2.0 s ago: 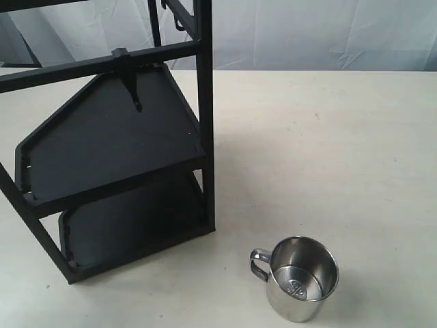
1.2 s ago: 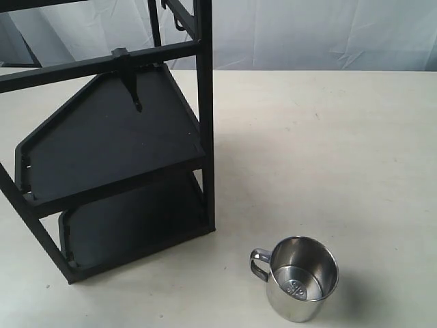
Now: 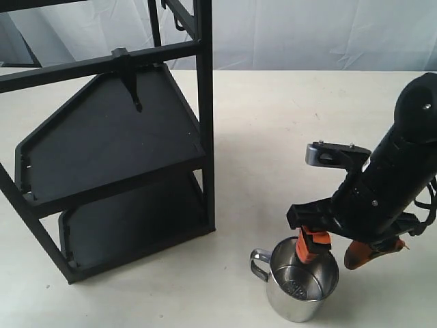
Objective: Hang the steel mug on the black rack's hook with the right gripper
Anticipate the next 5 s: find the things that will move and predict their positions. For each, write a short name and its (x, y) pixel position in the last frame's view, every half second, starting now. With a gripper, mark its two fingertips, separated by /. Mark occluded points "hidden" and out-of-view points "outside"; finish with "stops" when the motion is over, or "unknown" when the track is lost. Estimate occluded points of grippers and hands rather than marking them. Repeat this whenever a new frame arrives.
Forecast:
steel mug: (299, 278) (298, 268) (285, 176) (275, 89) (260, 40) (238, 45) (217, 50) (203, 56) (202, 63) (200, 70) (201, 73)
robot's right gripper: (300, 264)/(348, 264) (321, 276)/(329, 276) (304, 187)/(308, 188) (303, 71)/(306, 72) (265, 53)/(268, 54) (240, 50)/(243, 51) (224, 57)/(227, 58) (222, 70)/(225, 71) (222, 79)/(225, 79) (209, 90)/(235, 91) (223, 73)/(251, 69)

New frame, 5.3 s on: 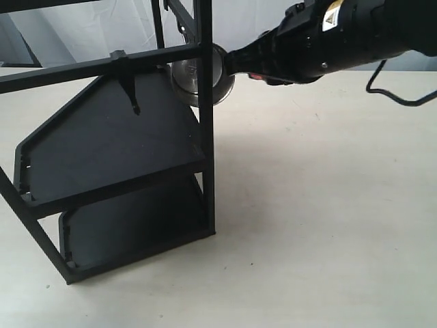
robot's right gripper: (250, 71)/(263, 68) (338, 78)/(339, 78) (354, 69)/(355, 68) outside outside outside outside stops

